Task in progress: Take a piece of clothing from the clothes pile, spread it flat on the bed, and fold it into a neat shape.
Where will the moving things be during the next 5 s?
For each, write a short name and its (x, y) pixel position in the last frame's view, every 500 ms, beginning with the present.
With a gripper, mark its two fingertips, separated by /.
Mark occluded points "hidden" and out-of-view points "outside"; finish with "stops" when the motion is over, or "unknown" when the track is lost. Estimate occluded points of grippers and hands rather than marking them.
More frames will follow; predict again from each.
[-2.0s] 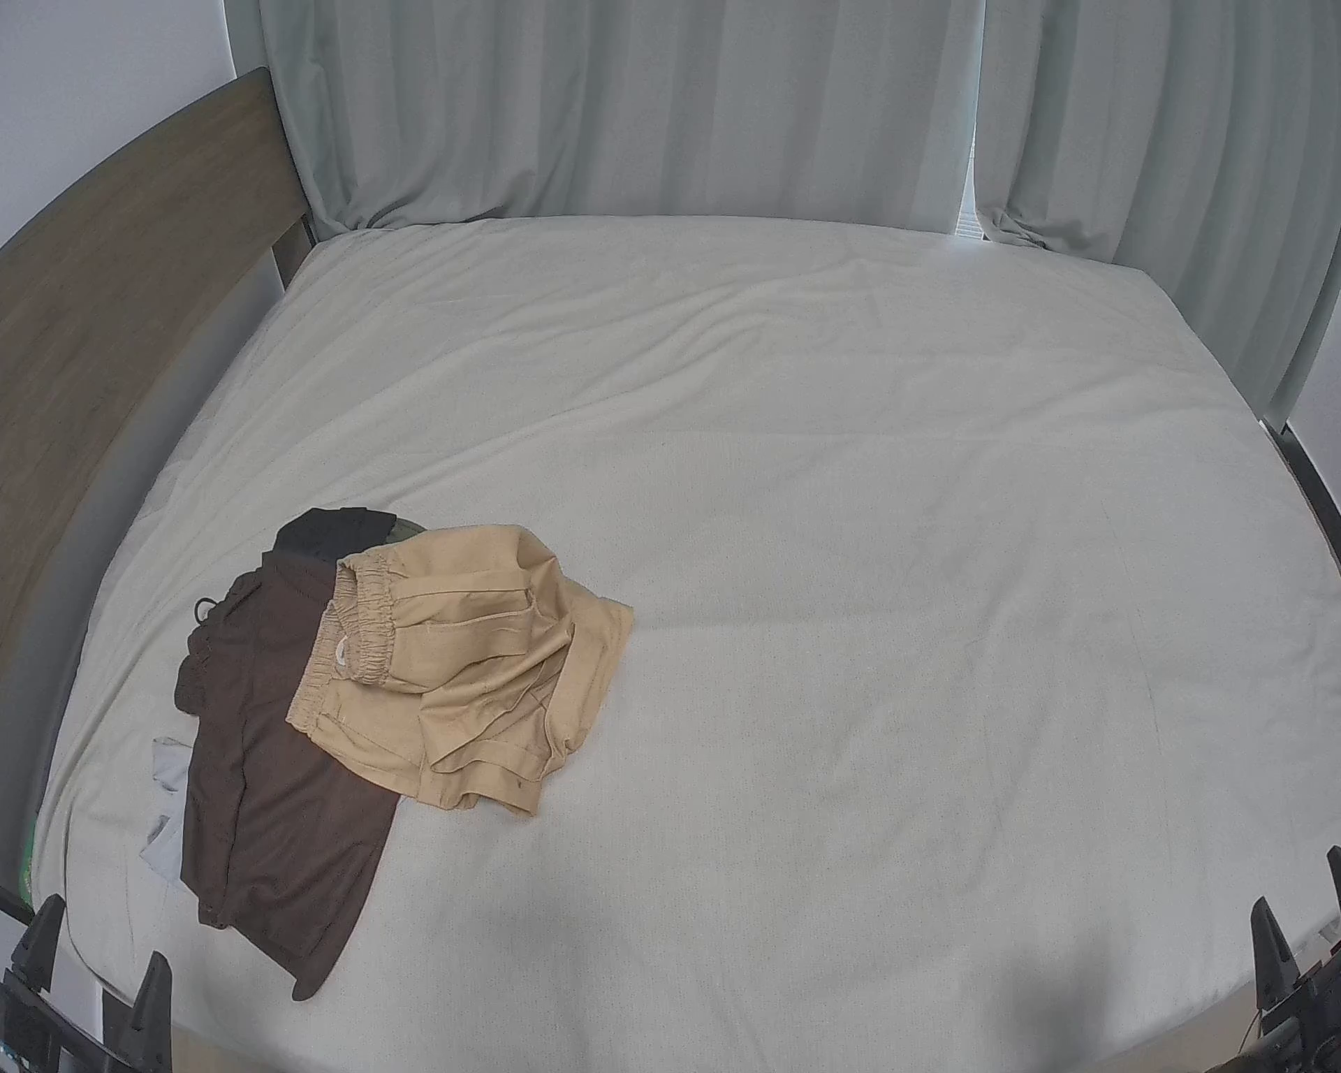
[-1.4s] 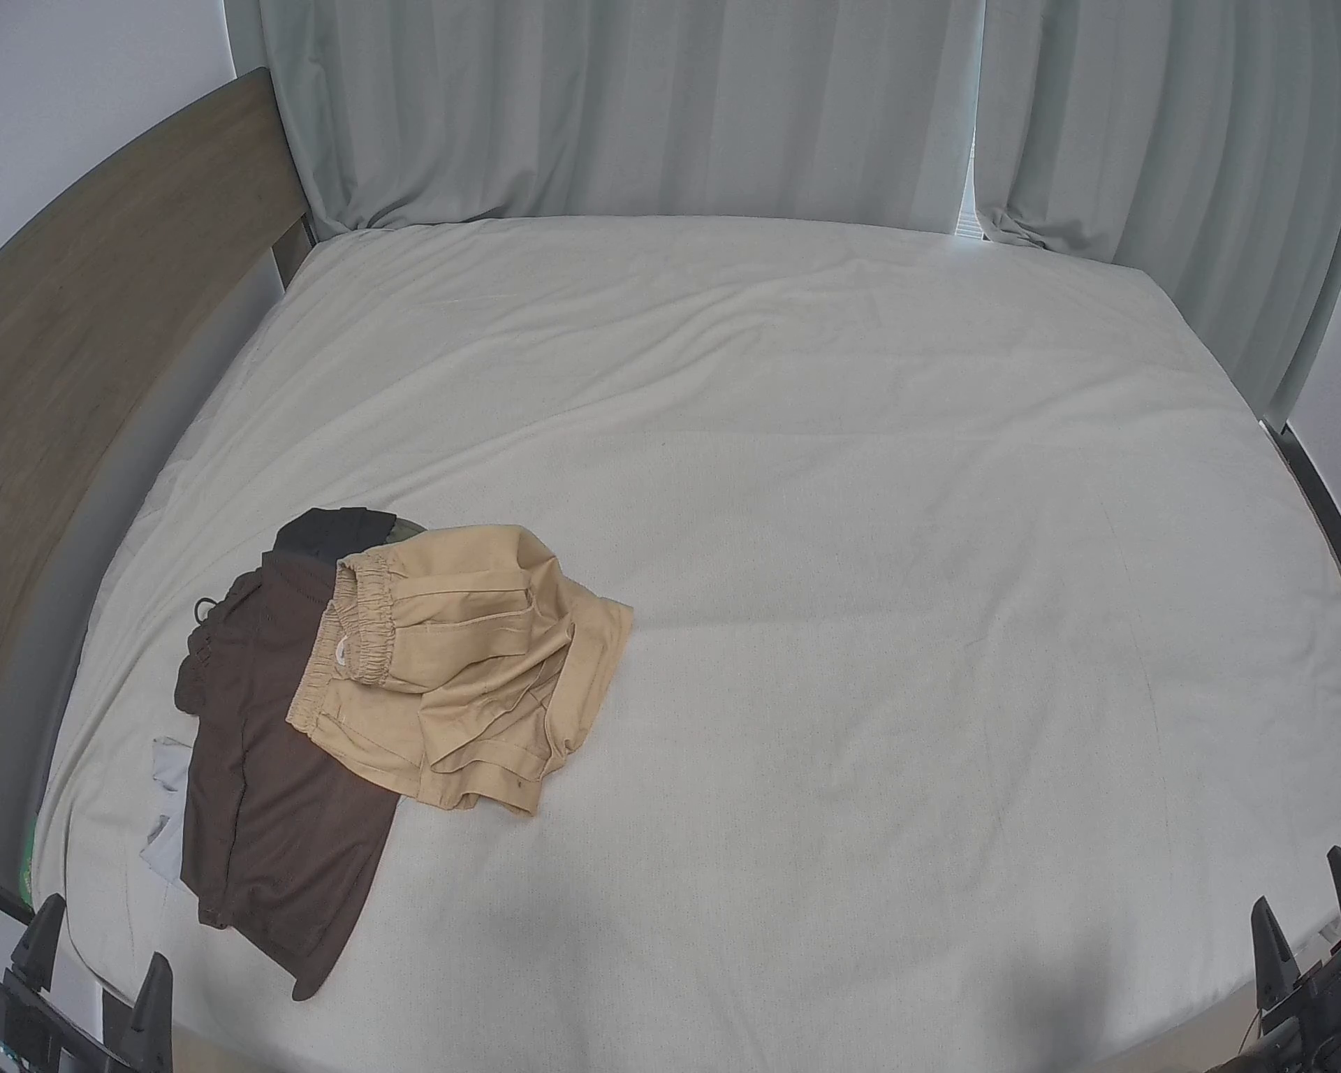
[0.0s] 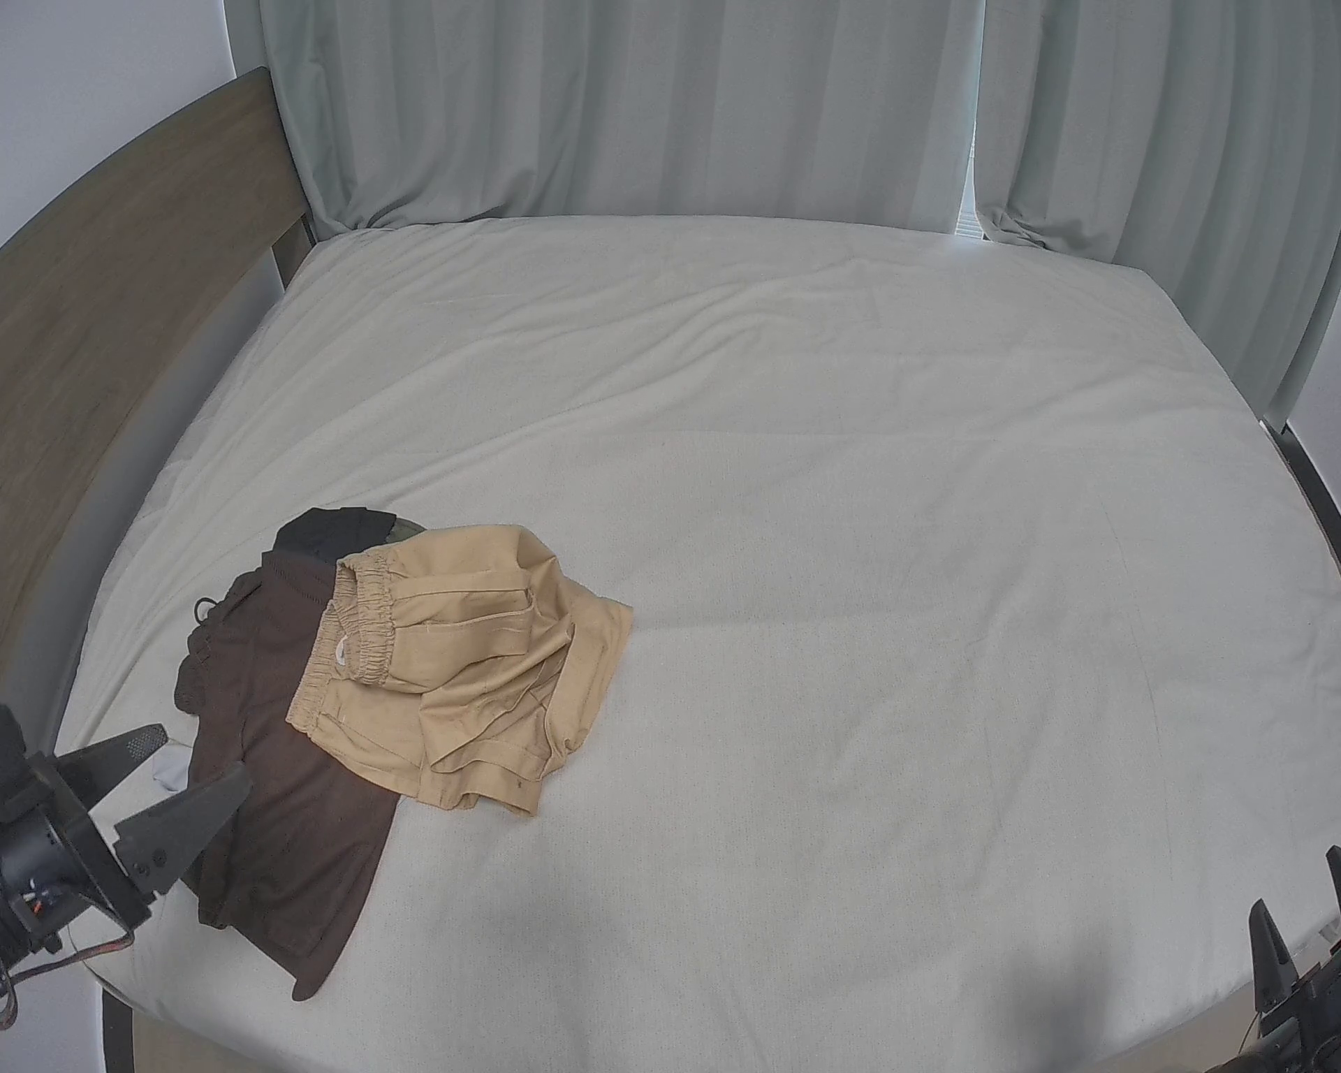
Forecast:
robot's left gripper: (159, 729)/(234, 772) (224, 681)/(299, 700) (256, 622)/(326, 624) (292, 622)/(352, 619) (314, 600)/(372, 591) (338, 595)/(394, 583) (369, 608)/(424, 598) (396, 614)/(453, 607) (426, 613)/(429, 612) (428, 601)/(431, 600) (431, 613)/(434, 612)

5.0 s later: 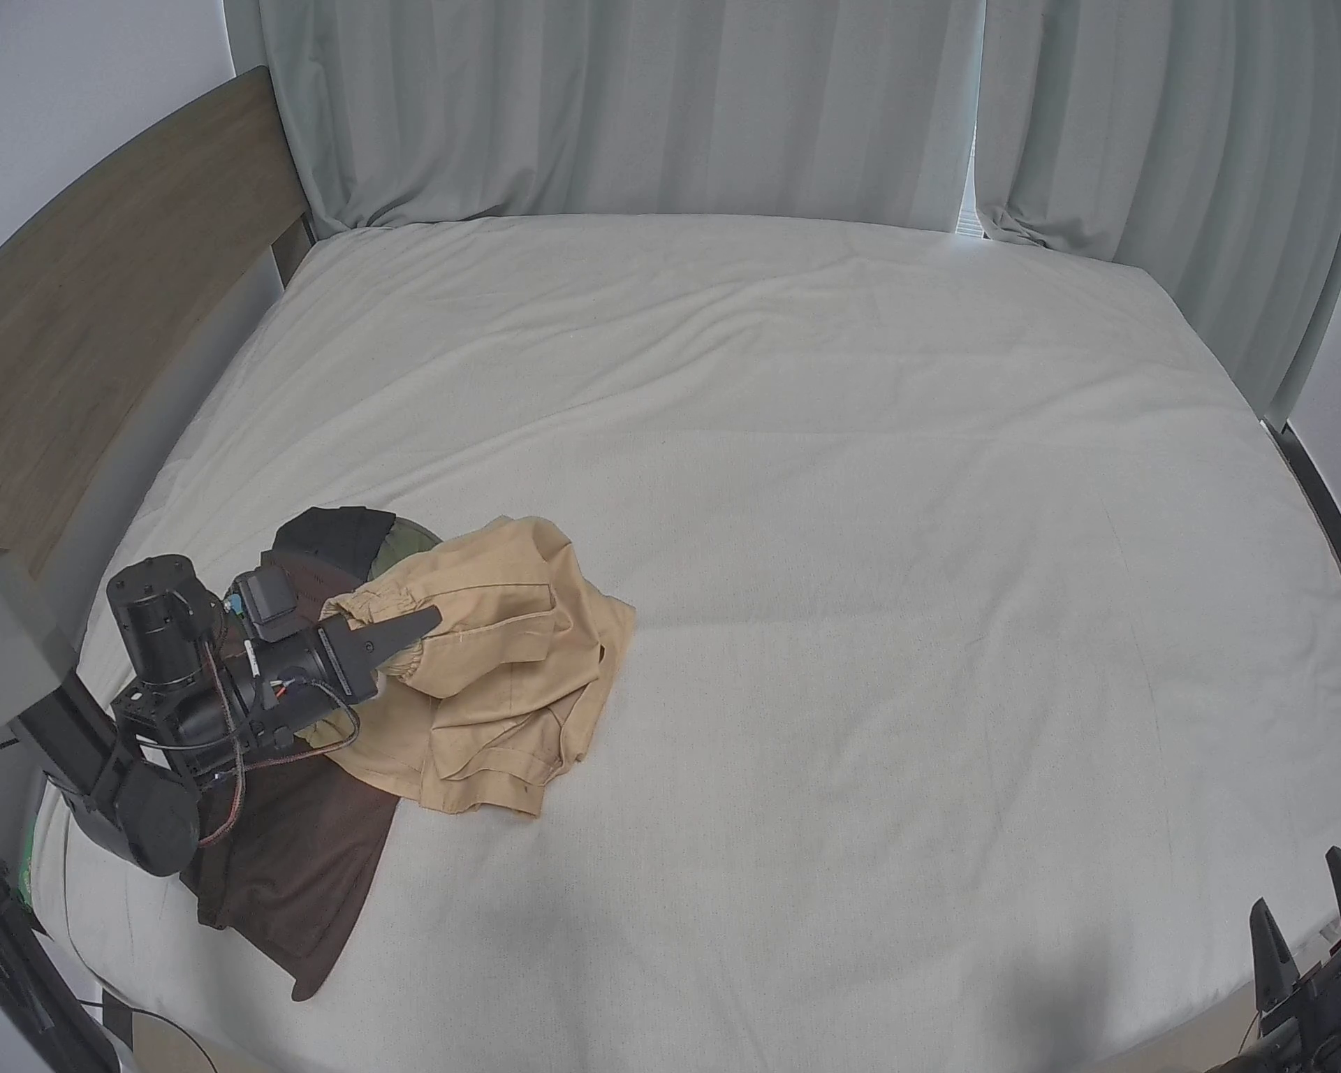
tan drawstring shorts: (476, 668) (488, 663) (503, 658) (536, 654) (635, 673) (755, 690) (828, 696) (880, 689) (879, 663) (801, 697) (773, 712)
robot's left gripper: (431, 613)/(434, 612) (457, 561)/(460, 559) (507, 521)/(510, 515) (572, 468)/(574, 461) (700, 451)/(703, 444) (880, 434)/(884, 425) (1013, 397)/(1018, 389) (1064, 350)/(1068, 340) (932, 310)/(934, 300) (790, 454)/(793, 446) (674, 527)/(677, 523)

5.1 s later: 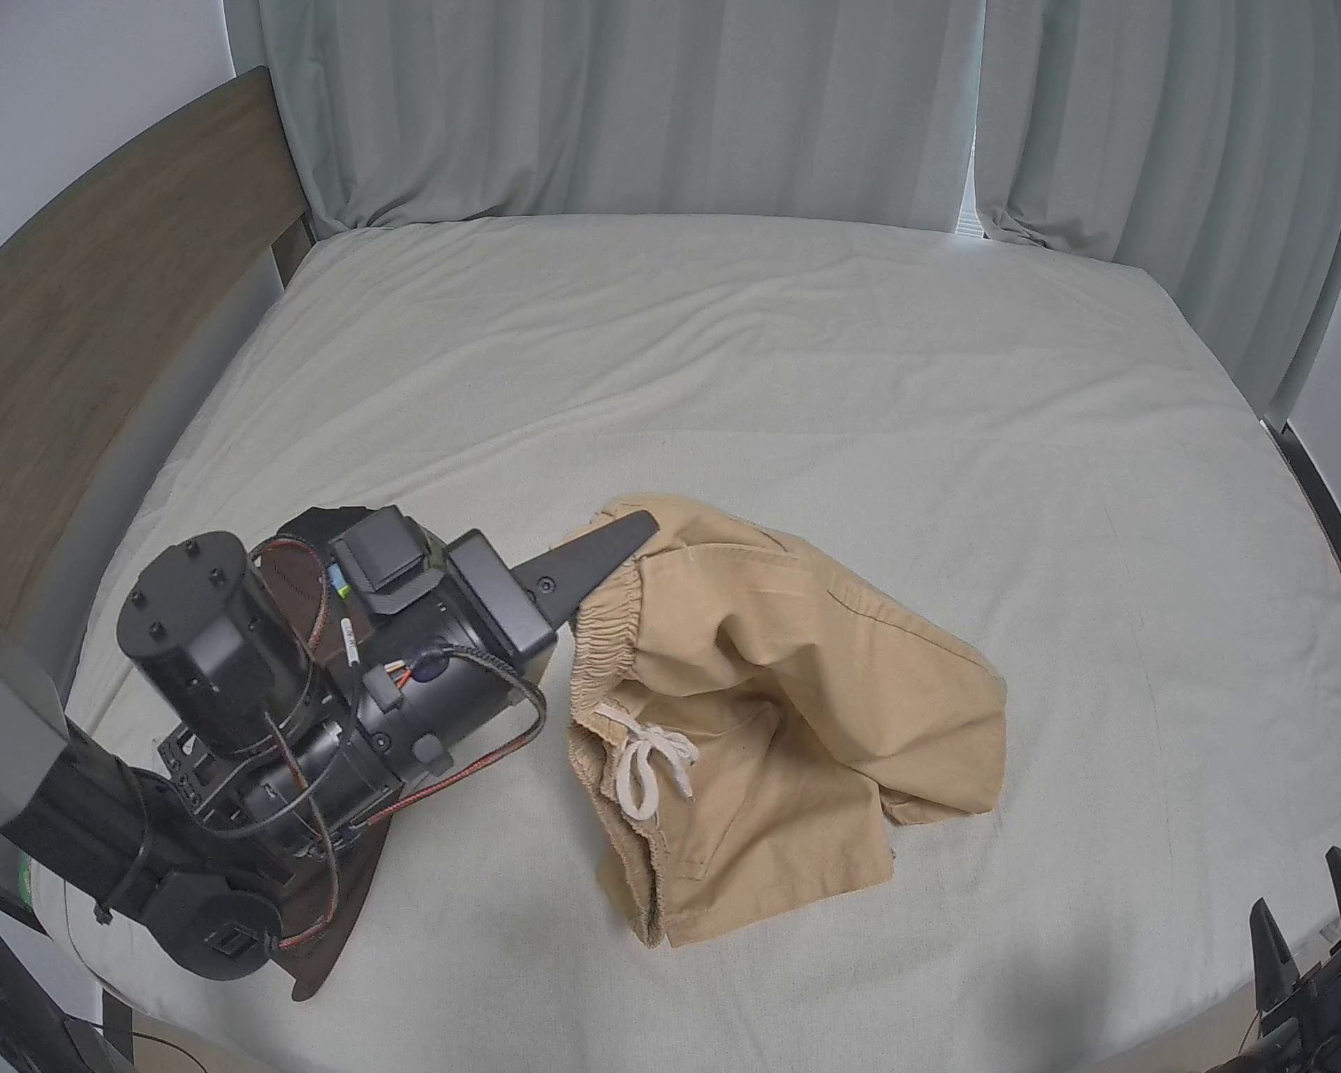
tan drawstring shorts: (767, 715) (735, 738) (715, 754) (709, 761) (706, 762) (706, 759) stops
robot's left gripper: (647, 524)/(650, 519) (561, 610)/(564, 608) (496, 663)/(499, 662) (474, 675)/(478, 677) (463, 676)/(467, 678) (463, 667)/(467, 669) (468, 654)/(473, 656) (471, 646)/(476, 648) stops
robot's right gripper: (1265, 895)/(1333, 847) (1264, 895)/(1333, 846) (1264, 895)/(1333, 846) (1264, 895)/(1333, 846) (1263, 896)/(1333, 846) outside (1326, 708)/(1339, 688) (1228, 590)/(1242, 589) (1118, 542)/(1153, 552) (1049, 555)/(1087, 585) (1009, 582)/(1050, 612)

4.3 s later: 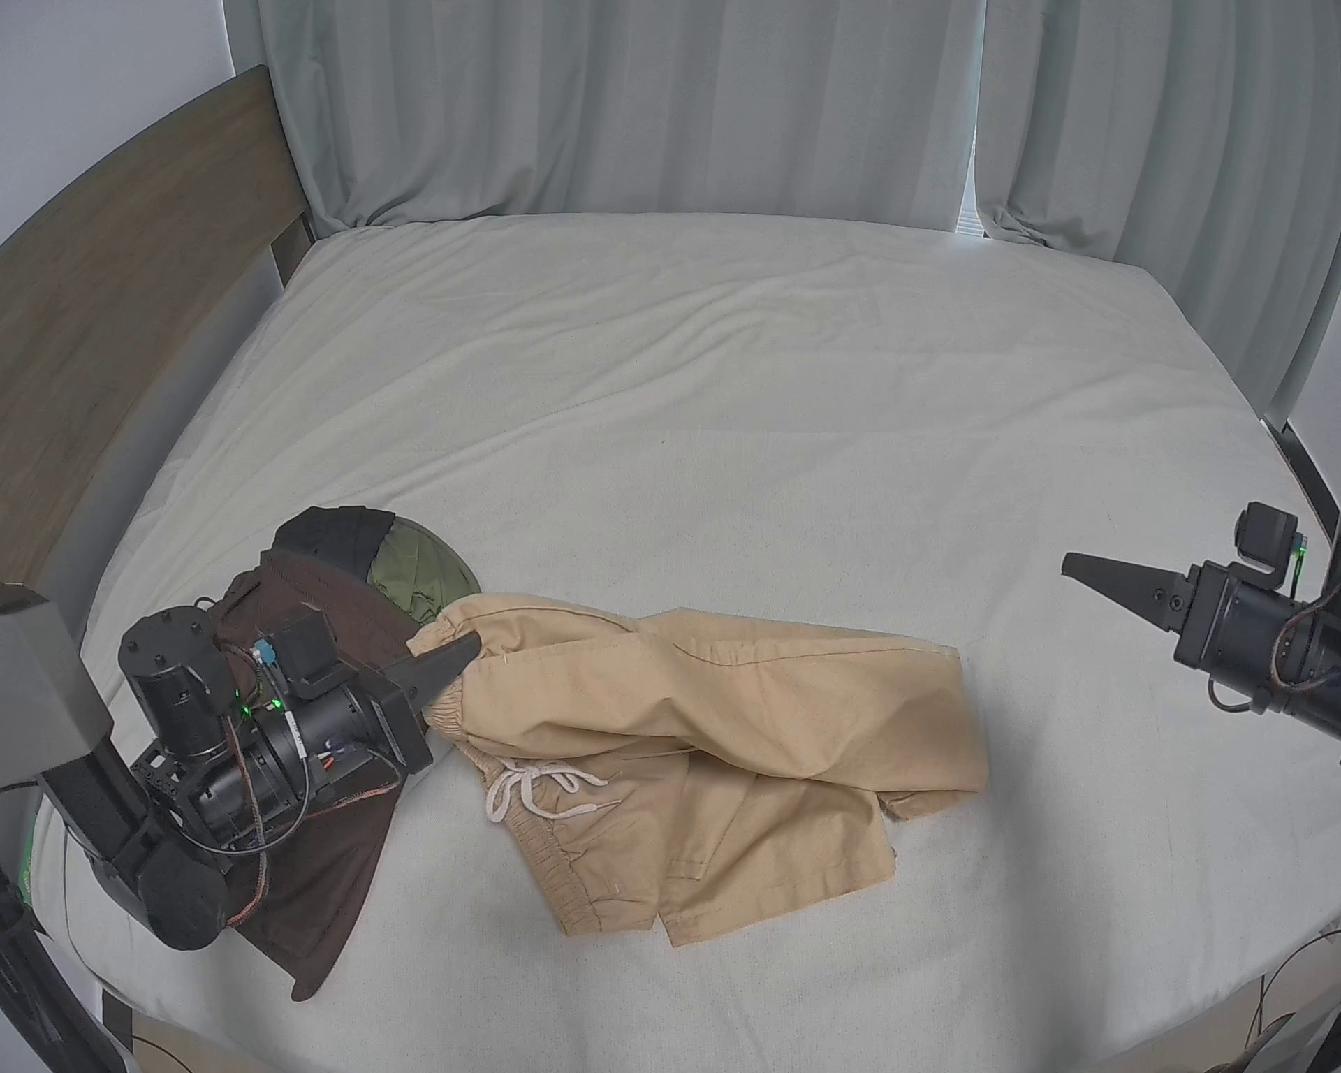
tan drawstring shorts: (706, 750) (706, 750) (706, 750) (706, 750) (706, 750) (700, 748) (677, 754) stops
robot's left gripper: (470, 636)/(474, 638) (472, 640)/(477, 642) (471, 638)/(476, 640) (469, 636)/(474, 638) (469, 634)/(473, 636) (458, 627)/(462, 629) (450, 628)/(454, 629) stops
robot's right gripper: (1071, 554)/(1109, 573) (1028, 567)/(1067, 598) (997, 582)/(1033, 619) (961, 645)/(996, 685) (937, 669)/(968, 708) (924, 702)/(947, 727) (899, 796)/(901, 797) (876, 879)/(878, 879) (869, 799)/(910, 805) (868, 771)/(909, 783) (847, 747)/(885, 764)

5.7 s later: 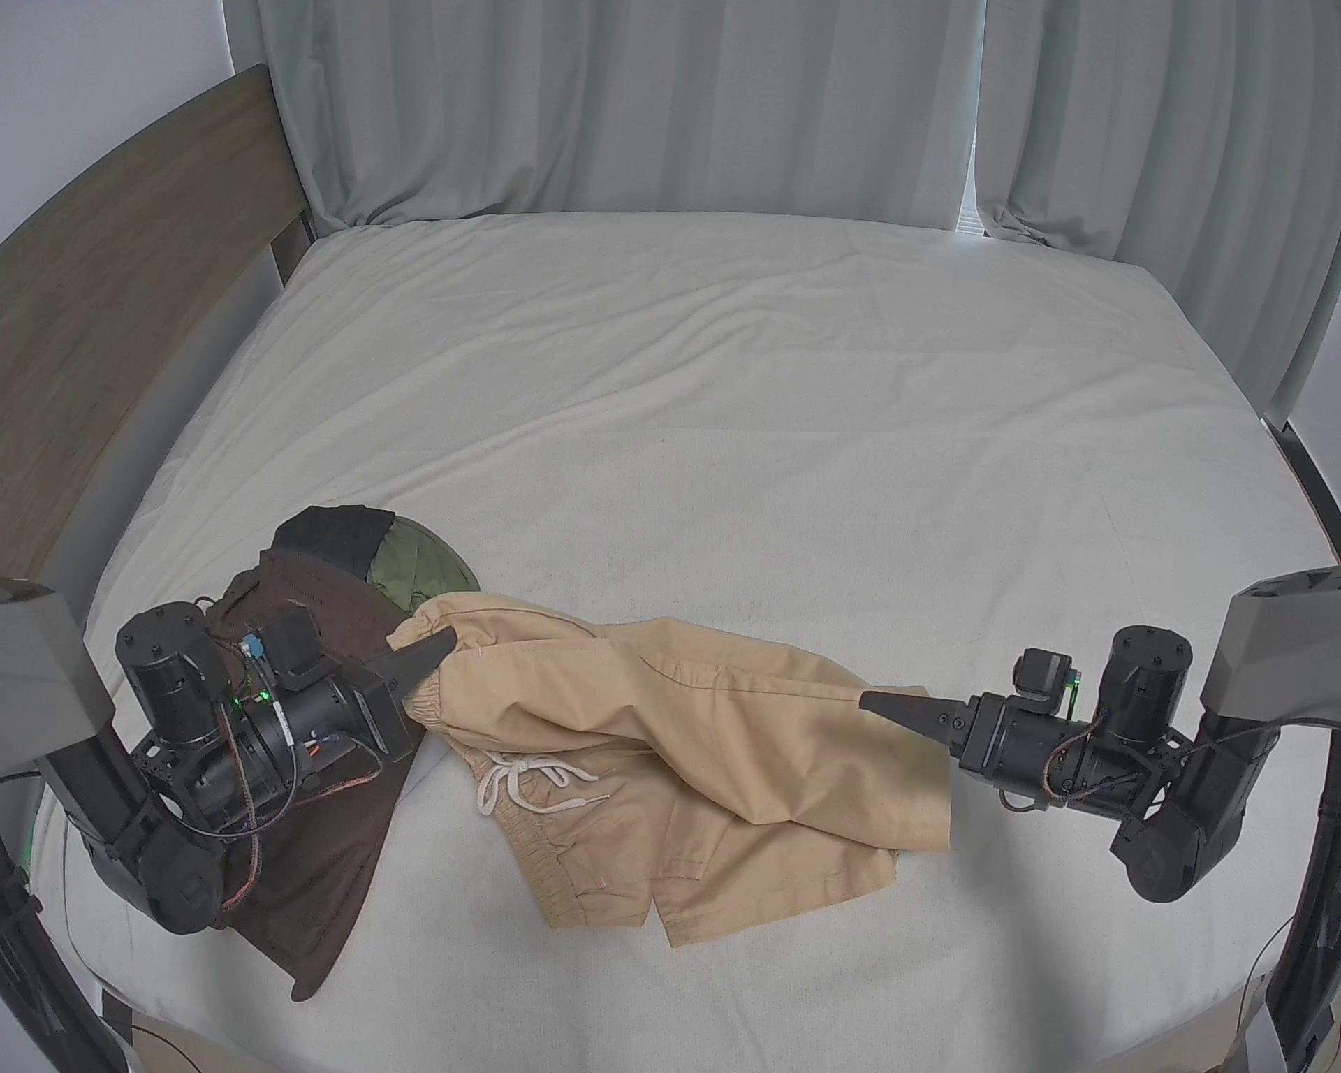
tan drawstring shorts: (679, 757) (683, 752) (683, 710) (687, 679) (691, 663) (695, 652) (696, 641) (692, 643) (686, 647) (685, 662) (667, 679)
robot's left gripper: (446, 631)/(450, 633) (446, 627)/(450, 629) (437, 550)/(441, 551) (429, 484)/(433, 485) (418, 465)/(422, 466) (410, 469)/(414, 470) (381, 469)/(384, 470) (363, 470)/(366, 471) (356, 480)/(359, 481) (424, 516)/(428, 517) (452, 487)/(456, 488)
robot's right gripper: (867, 695)/(900, 717) (896, 682)/(897, 683) (931, 635)/(932, 636) (968, 587)/(969, 588) (996, 549)/(996, 550) (1030, 496)/(1030, 498) (1061, 468)/(1061, 470) (1075, 456)/(1075, 458) (1075, 456)/(1075, 458) (1035, 511)/(1035, 513) (998, 512)/(999, 513)

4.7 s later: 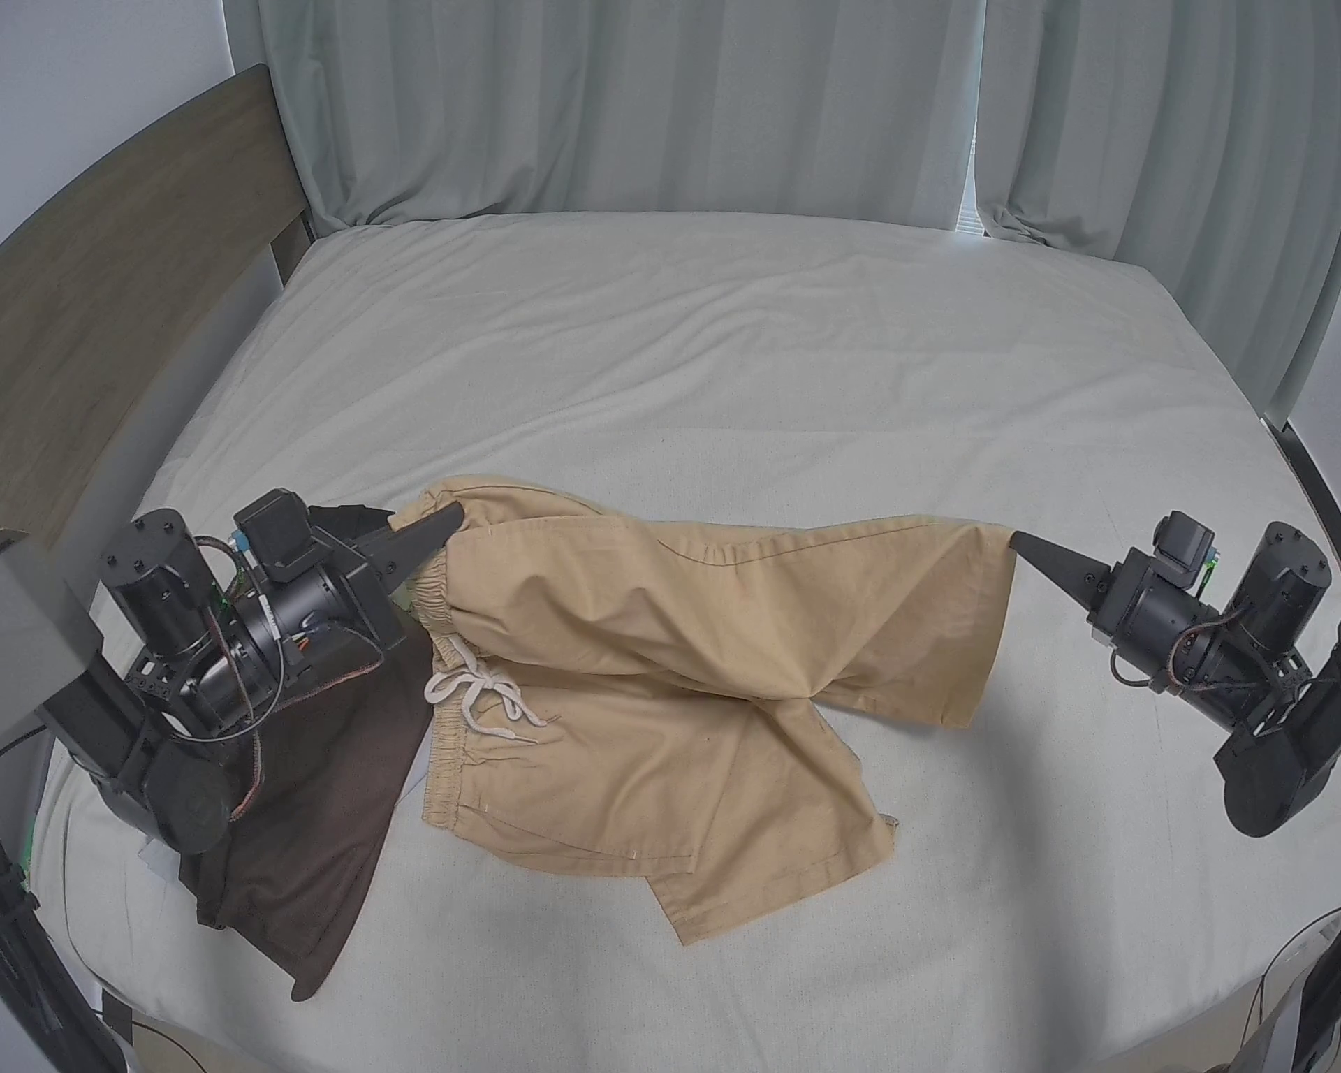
tan drawstring shorts: (687, 675) (654, 681) (654, 690) (656, 694) (658, 698) (658, 698) (658, 697) (665, 678) (675, 656) (681, 638) (688, 620)
robot's left gripper: (451, 509)/(455, 510) (440, 466)/(444, 467) (444, 484)/(447, 484) (454, 495)/(458, 496) (469, 500)/(473, 501) (473, 499)/(477, 499) (473, 496)/(476, 497) (467, 465)/(471, 465) (459, 429)/(462, 428) (438, 441)/(441, 441) (437, 422)/(440, 421)
robot's right gripper: (1019, 534)/(1020, 535) (987, 504)/(988, 505) (939, 551)/(959, 571) (897, 577)/(928, 600) (845, 561)/(887, 581) (829, 565)/(874, 582) (841, 583)/(845, 584) (870, 549)/(872, 549) (922, 473)/(924, 474) (964, 427)/(966, 428) (968, 400)/(970, 401)

